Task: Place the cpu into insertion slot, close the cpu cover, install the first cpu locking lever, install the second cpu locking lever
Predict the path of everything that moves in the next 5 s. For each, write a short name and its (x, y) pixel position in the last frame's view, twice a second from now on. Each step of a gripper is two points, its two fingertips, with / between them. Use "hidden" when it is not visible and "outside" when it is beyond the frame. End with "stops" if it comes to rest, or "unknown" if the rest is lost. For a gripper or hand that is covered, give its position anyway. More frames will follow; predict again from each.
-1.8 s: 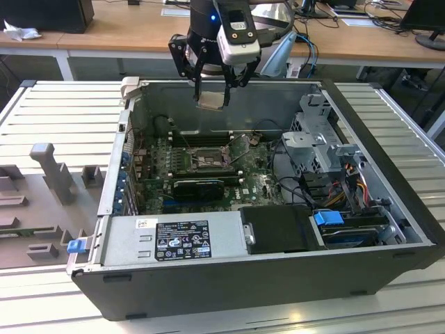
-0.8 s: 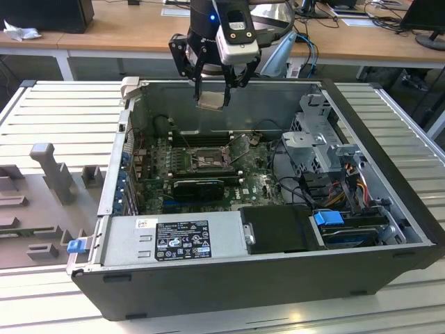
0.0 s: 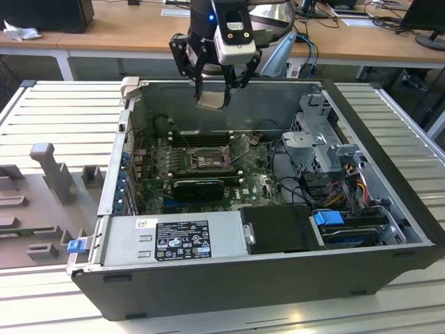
gripper: (225, 113)/(201, 107) (225, 113)/(201, 107) (226, 114)/(202, 107) (226, 116)/(203, 108) (226, 118)/(203, 110) (226, 119)/(204, 111) (226, 120)/(205, 111) (226, 121)/(206, 111) (226, 123)/(207, 112) stops

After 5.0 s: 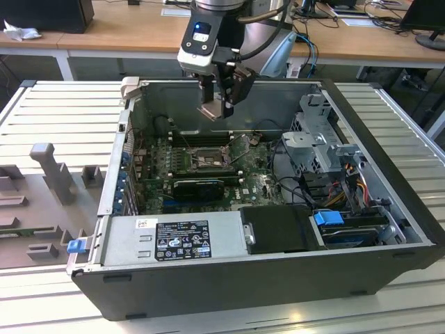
silver square CPU: (214, 109) (215, 110) (215, 111) (216, 112) (216, 113) (216, 116) (217, 120) (217, 122) (217, 124) stops
gripper: (226, 125)/(209, 113) (226, 126)/(210, 113) (225, 128)/(212, 114) (225, 129)/(214, 115) (224, 131)/(215, 115) (224, 133)/(216, 118) (223, 137)/(218, 121) (222, 140)/(218, 124) (222, 143)/(218, 127) stops

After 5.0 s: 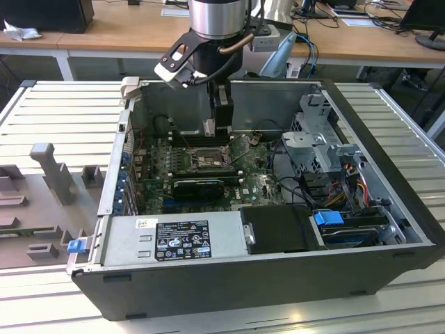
silver square CPU: (216, 127) (216, 129) (216, 130) (216, 132) (215, 134) (214, 136) (214, 138) (214, 141) (213, 143) (213, 146) (212, 148)
gripper: (221, 146)/(218, 130) (221, 147)/(218, 131) (221, 149)/(217, 133) (220, 150)/(217, 134) (219, 152)/(216, 136) (219, 154)/(216, 138) (218, 156)/(216, 140) (218, 158)/(215, 142) (217, 161)/(215, 145) (216, 164)/(214, 148) (215, 166)/(212, 151)

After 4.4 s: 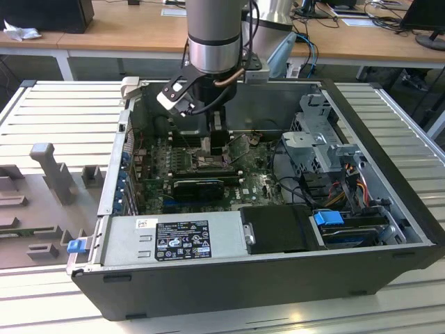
silver square CPU: (213, 145) (212, 147) (211, 149) (211, 151) (210, 152) (209, 154) stops
gripper: (217, 163)/(214, 148) (215, 166)/(213, 150) (214, 168)/(212, 152) (213, 170)/(211, 155) (212, 170)/(210, 155) (211, 171)/(209, 156) (211, 173)/(210, 159) stops

